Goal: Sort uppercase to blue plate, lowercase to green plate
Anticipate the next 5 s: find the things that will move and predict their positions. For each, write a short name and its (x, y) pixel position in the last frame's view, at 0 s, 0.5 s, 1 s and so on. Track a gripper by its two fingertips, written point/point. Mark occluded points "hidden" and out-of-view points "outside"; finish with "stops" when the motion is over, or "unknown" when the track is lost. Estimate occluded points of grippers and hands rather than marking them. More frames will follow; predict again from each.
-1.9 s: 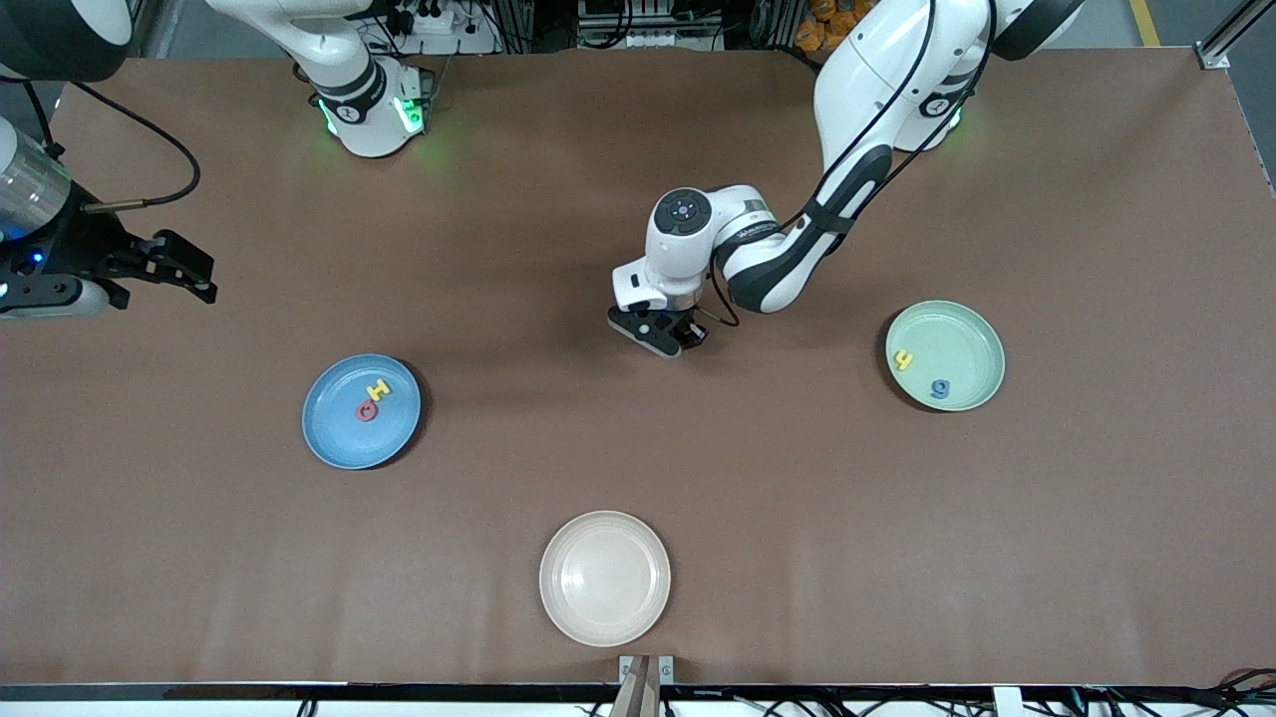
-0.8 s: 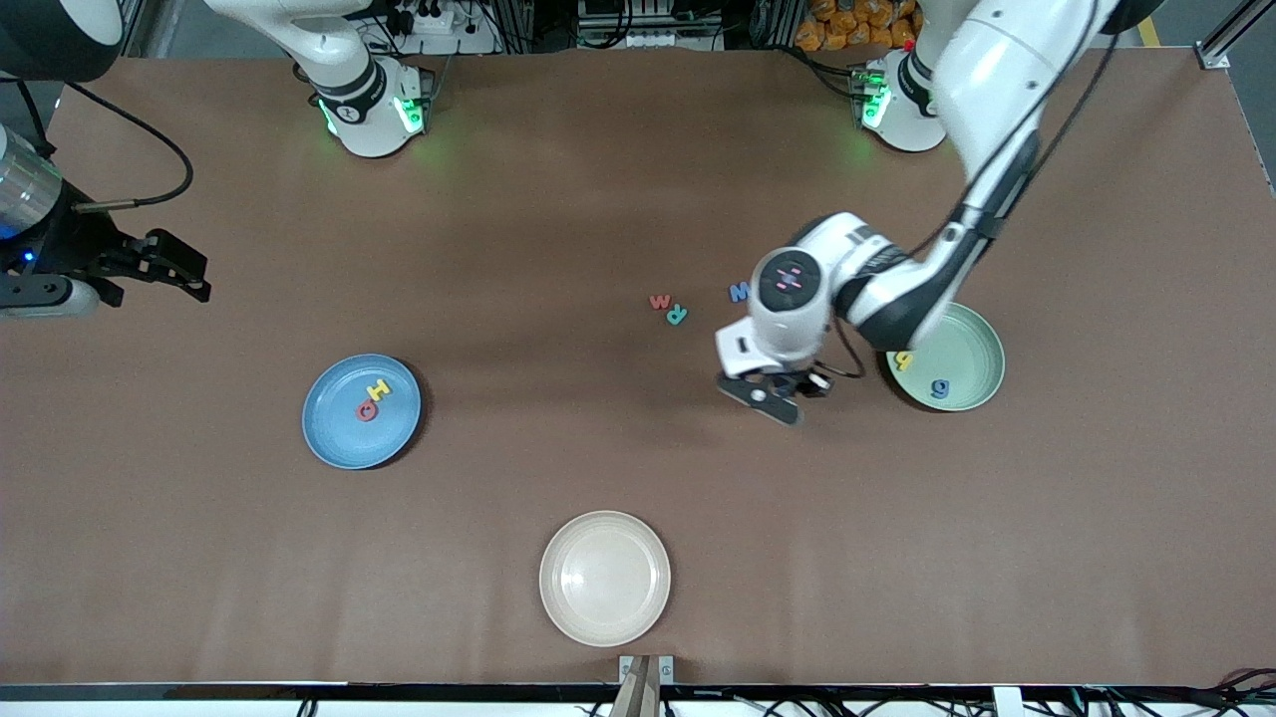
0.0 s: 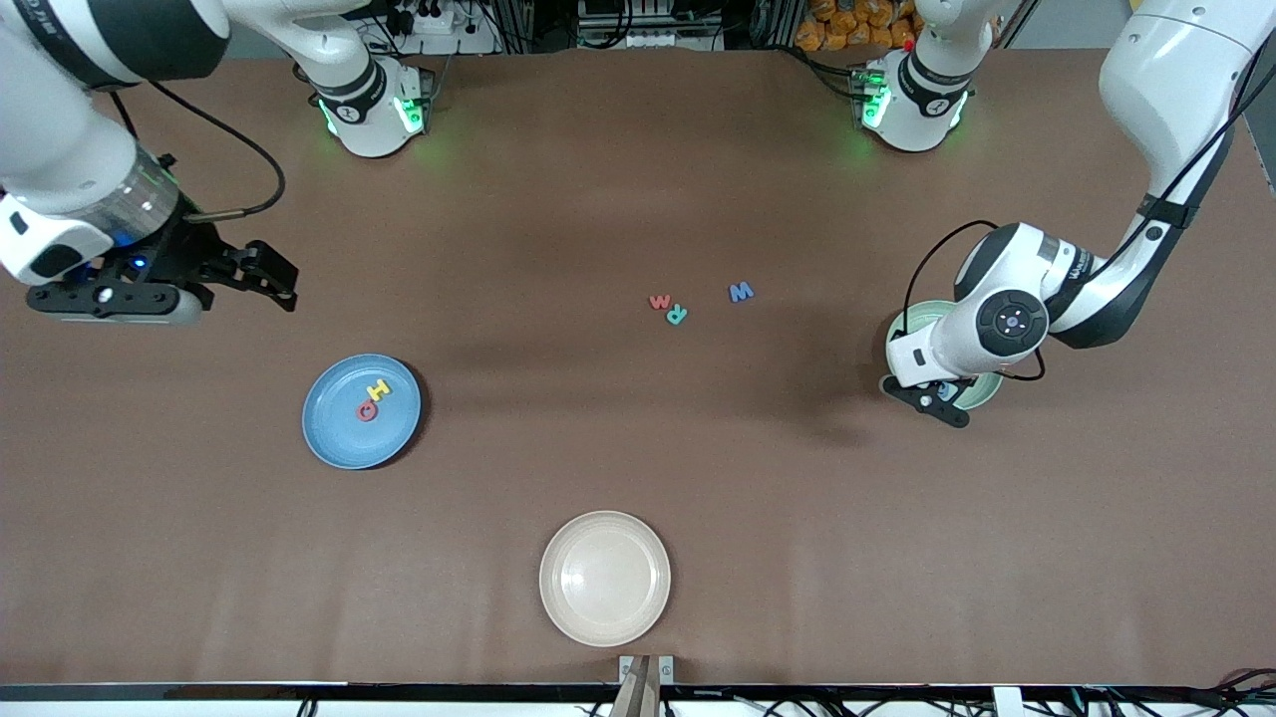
robot's left gripper: (910, 363)/(925, 370) (917, 351)/(946, 364) (922, 366)/(978, 387) (942, 389)/(1004, 410) (945, 388)/(1009, 404) (932, 384)/(994, 397) (914, 380)/(973, 393) (912, 382)/(971, 395) (907, 382)/(966, 396) (867, 380)/(926, 394) (868, 381)/(924, 394)
robot's right gripper: (213, 303)/(290, 304) (297, 299)/(371, 301) (405, 297)/(476, 299) (533, 311)/(597, 300) (630, 327)/(679, 299) (646, 334)/(680, 299) (662, 332)/(690, 299) (663, 329)/(689, 299) (666, 327)/(689, 298) (668, 326)/(688, 301) (672, 325)/(682, 310)

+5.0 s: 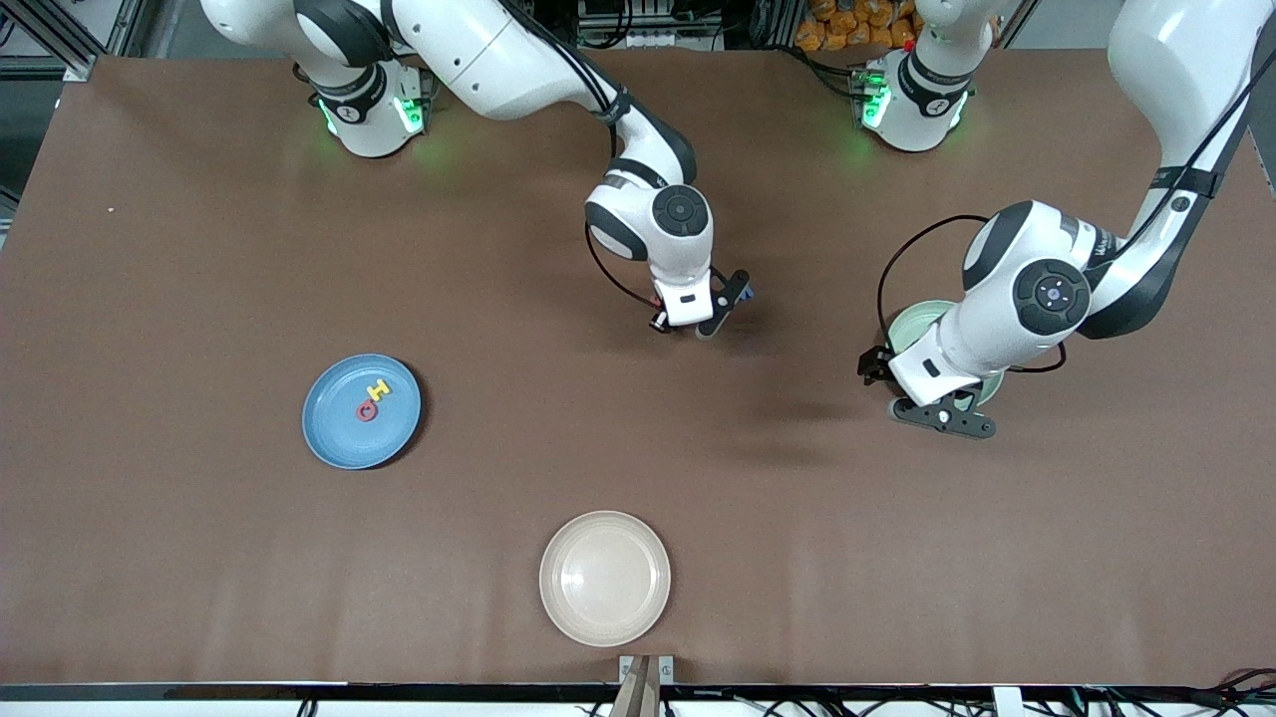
robot's left gripper: (868, 381)/(924, 394) (850, 378)/(902, 392) (784, 355)/(831, 376) (711, 312)/(749, 341) (675, 313)/(704, 347) (671, 310)/(690, 348) (663, 297)/(673, 336) (652, 279)/(660, 317) (655, 279)/(661, 317) (659, 282)/(665, 319) (663, 288)/(668, 322)
robot's right gripper: (672, 325)/(682, 310) (649, 334)/(663, 319) (483, 350)/(504, 338) (363, 352)/(386, 346) (336, 373)/(357, 370) (316, 392)/(343, 387) (257, 406)/(317, 393) (217, 387)/(282, 372) (197, 358)/(264, 341) (173, 335)/(243, 319) (191, 330)/(261, 317)

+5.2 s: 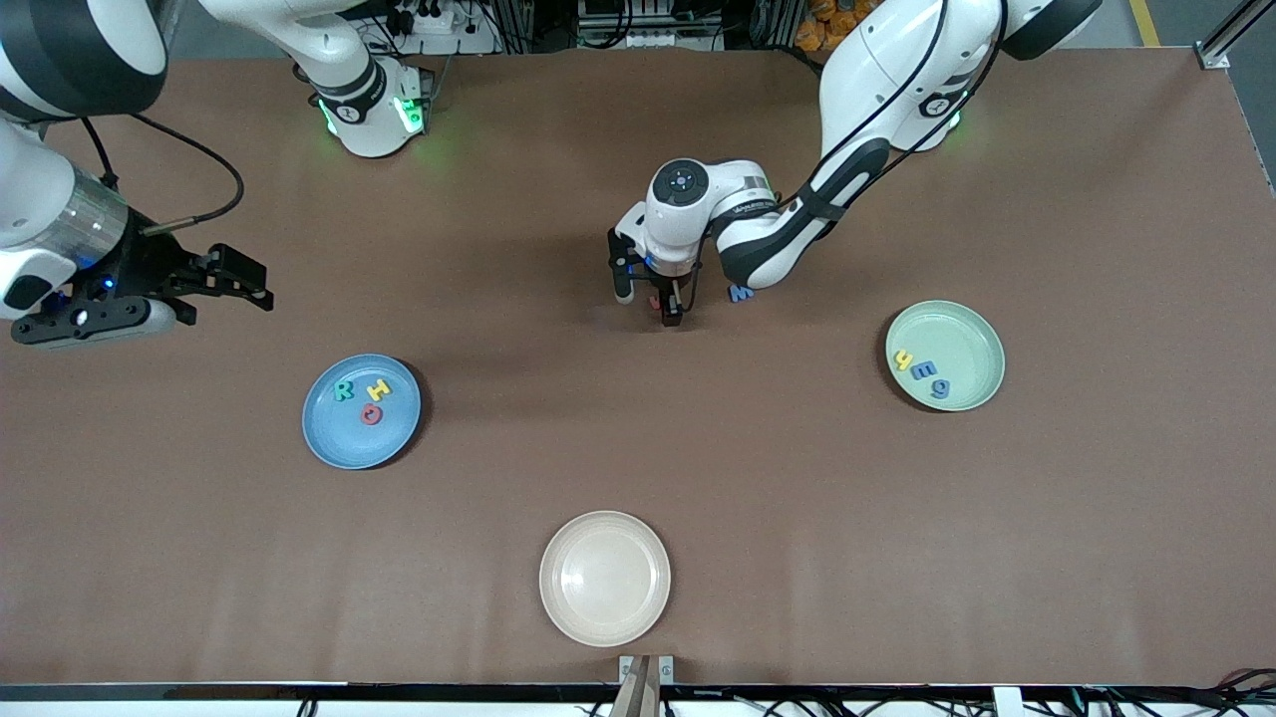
red lowercase letter w: (660, 303) (660, 303) hidden hidden hidden hidden hidden (947, 368) stops
robot's left gripper: (660, 286)/(666, 320) (655, 286)/(661, 318) (654, 294)/(657, 313) (655, 303)/(658, 315) (698, 331)/(703, 344) (873, 358)/(886, 369) (956, 355)/(970, 363) (951, 359)/(975, 371) (998, 381)/(1055, 400) (1026, 371)/(1099, 377) (1089, 365)/(1174, 368)
robot's right gripper: (198, 318)/(268, 305) (188, 312)/(261, 299) (188, 311)/(260, 298) (208, 308)/(279, 299) (245, 303)/(315, 298) (360, 299)/(429, 300) (520, 292)/(588, 291) (644, 312)/(702, 299) (697, 302)/(749, 285) (717, 293)/(765, 281) (718, 298)/(761, 288)

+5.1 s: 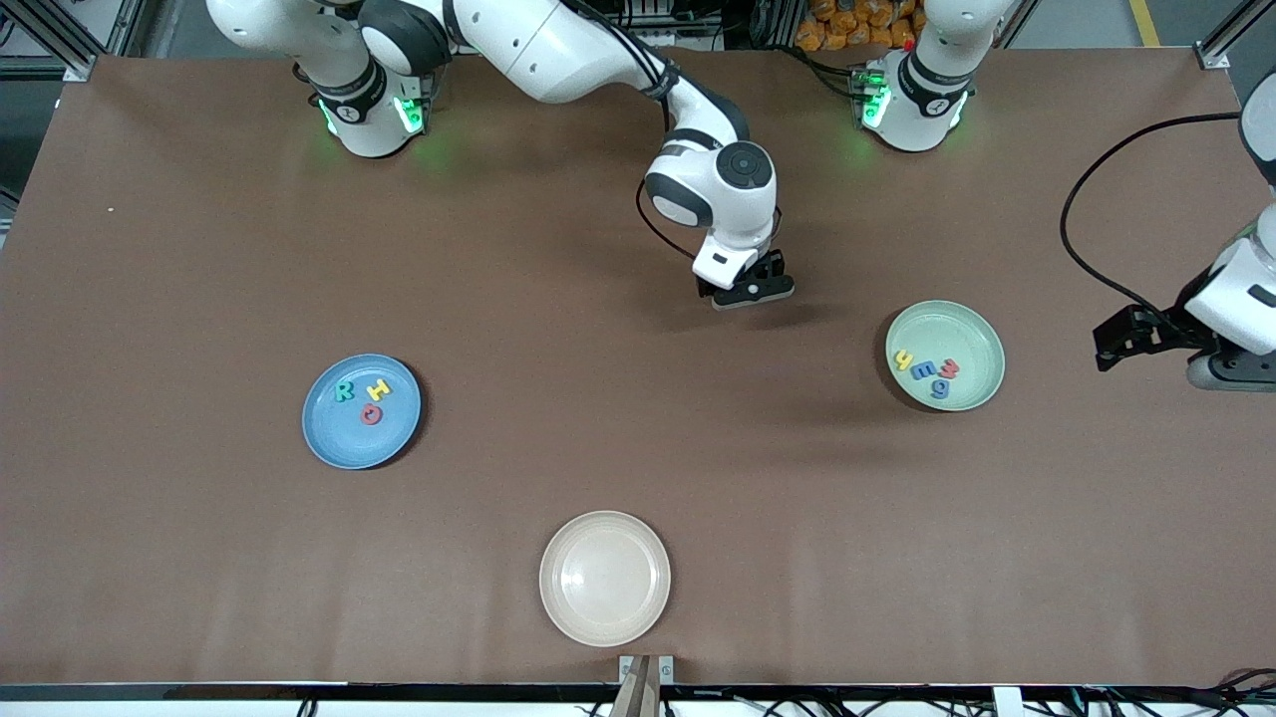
robot's left gripper: (1102, 366)/(1187, 369) (1106, 372)/(1194, 373) (1103, 367)/(1193, 378) (1074, 359)/(1162, 373) (1063, 358)/(1150, 373) (1061, 345)/(1147, 360) (1053, 342)/(1138, 354) (1024, 354)/(1107, 366) (1010, 351)/(1092, 364) (1051, 359)/(1138, 368) (1147, 331)/(1238, 328)
robot's right gripper: (717, 299)/(760, 290) (718, 300)/(758, 292) (723, 305)/(752, 298) (726, 306)/(748, 300) (712, 320)/(734, 315) (624, 354)/(650, 351) (421, 384)/(448, 382) (332, 402)/(357, 400) (297, 405)/(336, 406) (226, 407)/(288, 410) (174, 377)/(241, 383)

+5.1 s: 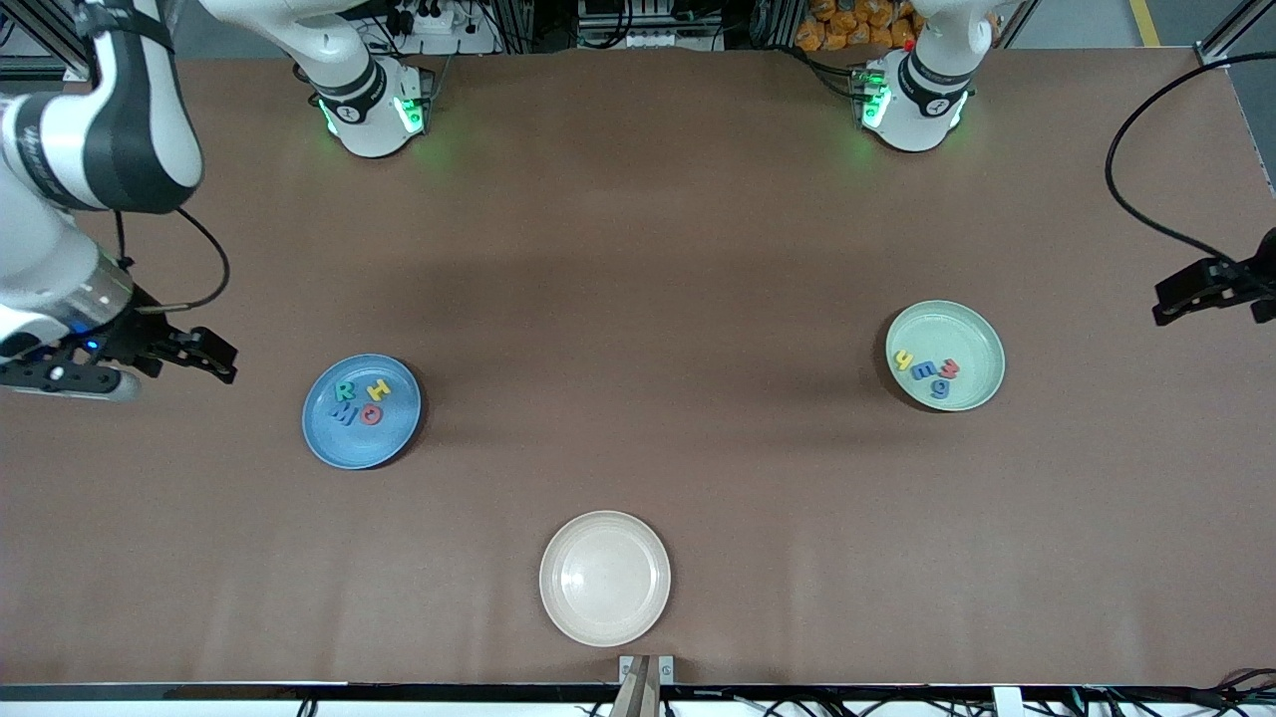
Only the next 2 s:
robot's left gripper: (1160, 320)/(1251, 316) (1181, 306)/(1272, 298) (1170, 306)/(1262, 300) (1168, 272)/(1266, 265) (1121, 271)/(1207, 268)
robot's right gripper: (161, 371)/(229, 377) (100, 329)/(176, 335) (61, 297)/(143, 303) (81, 291)/(158, 293) (103, 284)/(178, 286)

